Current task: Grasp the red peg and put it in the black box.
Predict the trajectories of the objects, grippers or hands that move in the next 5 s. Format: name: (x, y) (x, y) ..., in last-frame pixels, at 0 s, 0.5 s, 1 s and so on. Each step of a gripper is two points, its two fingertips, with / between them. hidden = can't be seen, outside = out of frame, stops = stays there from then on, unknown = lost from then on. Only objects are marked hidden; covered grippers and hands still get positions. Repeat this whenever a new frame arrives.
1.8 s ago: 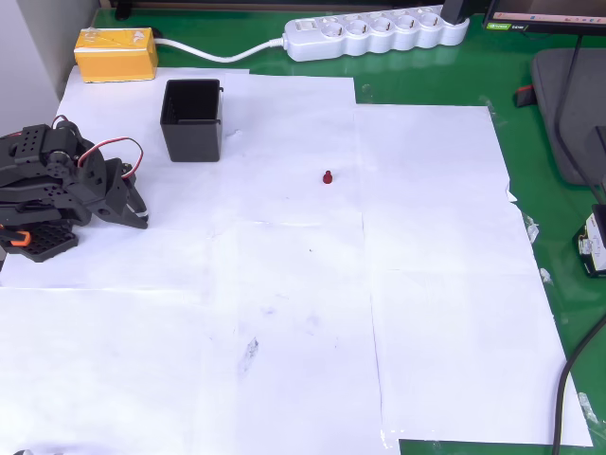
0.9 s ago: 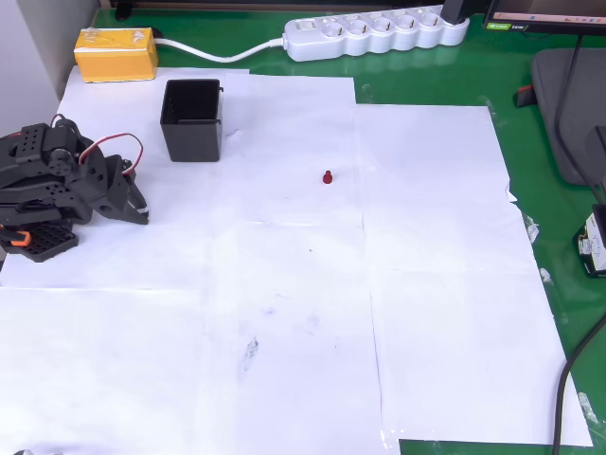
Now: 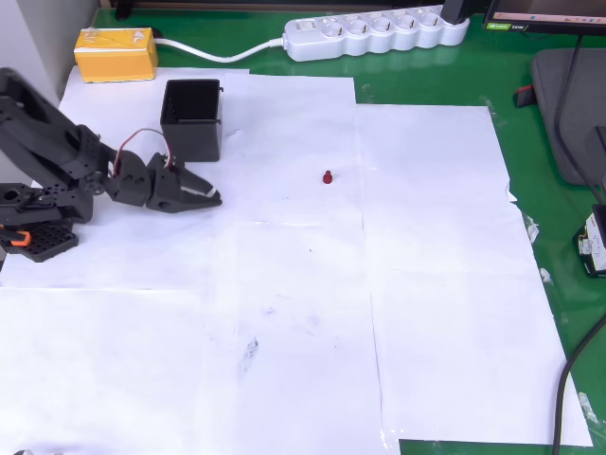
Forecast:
black robot gripper: (222, 203)/(220, 195) (229, 203)/(227, 196) (237, 204)/(234, 197) (241, 200)/(238, 193) (265, 194)/(262, 188) (285, 191)/(282, 182) (300, 188)/(290, 165) (306, 188)/(276, 138) (314, 188)/(280, 135) (328, 188)/(294, 135) (332, 188)/(297, 135)

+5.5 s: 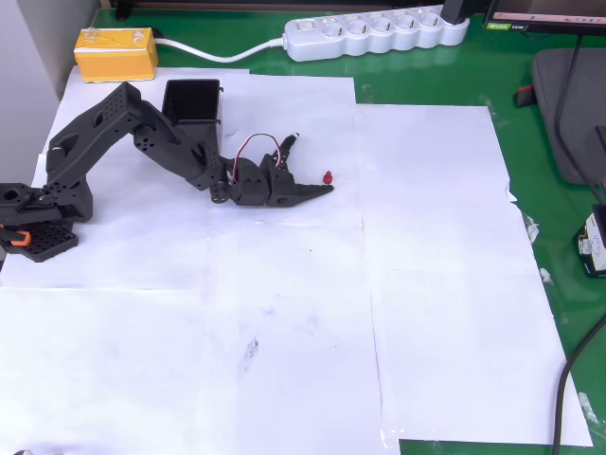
red peg: (328, 177) (328, 177) (328, 177) (328, 177) (328, 179) (329, 180) (324, 173) (302, 150) (267, 121) (216, 98) (190, 86)
black robot gripper: (333, 188)/(298, 135) (333, 188)/(301, 136) (333, 188)/(306, 140) (333, 188)/(322, 158) (333, 188)/(328, 172) (333, 188)/(329, 176) (328, 181)/(324, 169) (304, 158)/(303, 146) (268, 130)/(268, 117) (214, 109)/(217, 94) (186, 97)/(190, 82)

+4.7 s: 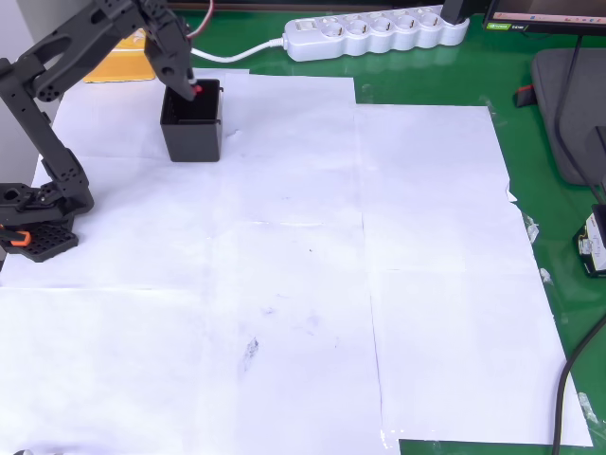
red peg: (196, 89) (189, 88) (195, 105) hidden hidden hidden hidden hidden hidden hidden hidden
black robot gripper: (192, 100)/(196, 85) (185, 97)/(188, 81) (190, 101)/(193, 82) (190, 101)/(194, 76) (205, 100)/(207, 84) (178, 162)/(180, 151) (156, 213)/(157, 203) (151, 224)/(152, 215) (148, 228)/(149, 219) stops

